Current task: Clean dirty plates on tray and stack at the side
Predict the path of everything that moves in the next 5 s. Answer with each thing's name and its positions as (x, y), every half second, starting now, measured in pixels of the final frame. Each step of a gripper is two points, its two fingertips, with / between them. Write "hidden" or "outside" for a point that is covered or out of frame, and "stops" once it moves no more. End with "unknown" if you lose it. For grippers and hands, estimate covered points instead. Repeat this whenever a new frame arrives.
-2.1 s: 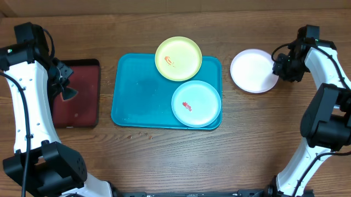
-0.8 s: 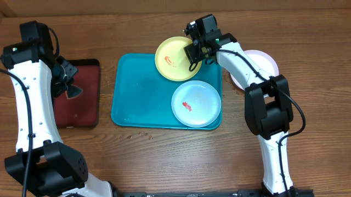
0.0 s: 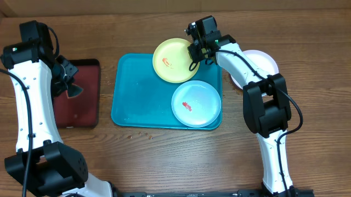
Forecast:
yellow plate: (176, 61) (155, 85) (146, 93) (143, 96) (142, 95) (139, 90) (140, 89) stops
red and dark green sponge: (73, 90) (73, 89) (74, 89) (74, 88) (75, 88) (75, 88) (78, 86) (77, 90) (80, 95) (80, 97) (80, 98)
robot's left gripper: (68, 83)/(68, 83) (68, 83)/(68, 83) (68, 83)/(68, 83) (69, 82)/(70, 82) (69, 82)/(70, 82) (69, 82)/(69, 82) (73, 79)/(73, 79) (73, 86)/(73, 86) (69, 96)/(83, 84) (67, 99)/(82, 88) (69, 96)/(76, 90)
robot's right gripper: (196, 54)/(199, 52) (177, 77)/(177, 77) (160, 77)/(164, 74) (161, 81)/(165, 77) (163, 84)/(163, 84) (165, 85)/(165, 85) (168, 90)/(168, 90) stops

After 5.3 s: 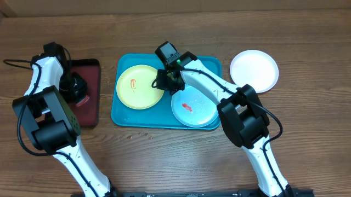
red and dark green sponge: (80, 99) (78, 101) (78, 101) (78, 102) (77, 103) (72, 95) (69, 85) (100, 75) (134, 81) (139, 90) (139, 92)
robot's left gripper: (72, 99)/(79, 93) (69, 100)/(77, 94) (64, 101)/(79, 89) (67, 102)/(78, 95) (71, 99)/(71, 99) (63, 77)/(63, 77) (62, 75)/(62, 75) (104, 70)/(105, 70) (135, 78)/(135, 78) (140, 86)/(141, 86) (136, 86)/(136, 86)

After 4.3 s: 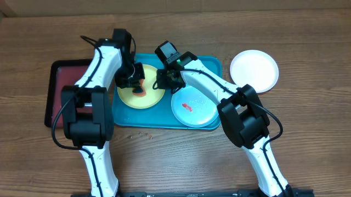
red and dark green sponge: (139, 89) (139, 91) (133, 89) (140, 85) (137, 91) (139, 84) (142, 94) (139, 93) (133, 90) (127, 88) (141, 95)
robot's left gripper: (137, 84)/(138, 84) (140, 86)/(140, 86) (127, 81)/(127, 80) (142, 79)/(143, 79) (126, 86)/(126, 86) (141, 78)/(142, 78) (145, 90)/(145, 90) (128, 79)/(128, 79) (144, 88)/(144, 88) (126, 82)/(126, 82) (148, 88)/(148, 88)

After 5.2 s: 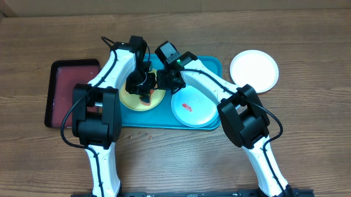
yellow plate: (142, 89) (142, 89) (142, 89) (142, 89) (142, 89) (141, 84) (139, 76) (150, 59) (149, 62) (179, 56) (231, 54)
red and dark green sponge: (146, 99) (128, 86) (140, 96) (133, 95) (113, 84) (89, 85) (63, 94) (66, 97) stops
robot's left gripper: (147, 95)/(147, 94) (127, 80)/(128, 80) (148, 89)/(148, 89) (126, 91)/(127, 91) (119, 82)/(119, 82) (64, 76)/(64, 76) (58, 88)/(58, 88) (61, 91)/(61, 91) stops
robot's right gripper: (168, 89)/(168, 89) (168, 89)/(168, 89) (168, 88)/(168, 88) (168, 88)/(168, 88) (168, 88)/(168, 88) (167, 85)/(167, 85) (160, 63)/(160, 63) (159, 51)/(159, 51) (158, 48)/(158, 48) (191, 52)/(191, 52) (264, 52)/(264, 52)

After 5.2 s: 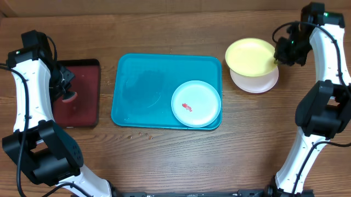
yellow plate: (252, 57) (253, 66) (254, 70) stops
light blue plate: (196, 104) (196, 104) (196, 104) (196, 104) (196, 104) (194, 104) (183, 96) (165, 92) (160, 91) stops
red and dark green sponge: (69, 95) (69, 95) (69, 95) (70, 95) (71, 94) (71, 93) (77, 89) (81, 87) (82, 94) (83, 99) (83, 101)
robot's left gripper: (63, 89)/(63, 89) (63, 89)/(64, 89) (63, 89)/(63, 89) (66, 88)/(66, 88) (66, 88)/(66, 87) (66, 87)/(66, 87) (72, 84)/(72, 84) (77, 80)/(78, 80) (78, 88)/(78, 87) (79, 95)/(79, 95) (72, 95)/(79, 90)
robot's right gripper: (277, 62)/(277, 62) (279, 70)/(279, 70) (274, 68)/(286, 72) (217, 73)/(227, 71) (206, 93)/(215, 86) (212, 95)/(216, 91) (207, 91)/(207, 91) (190, 88)/(190, 88) (185, 90)/(185, 90) stops

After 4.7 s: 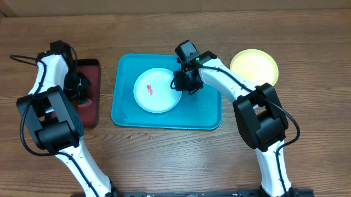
red and dark green sponge: (84, 101) (83, 101) (81, 99) (80, 97) (81, 98) (82, 79) (83, 85) (75, 93) (79, 79) (114, 72) (144, 76)
robot's left gripper: (78, 97)/(79, 96) (72, 96)/(80, 90) (77, 96)/(78, 96) (77, 93)/(77, 93) (74, 91)/(74, 91) (82, 75)/(82, 75) (70, 70)/(70, 70) (65, 77)/(65, 76) (77, 82)/(77, 82) (117, 67)/(117, 67) (157, 84)/(157, 84)

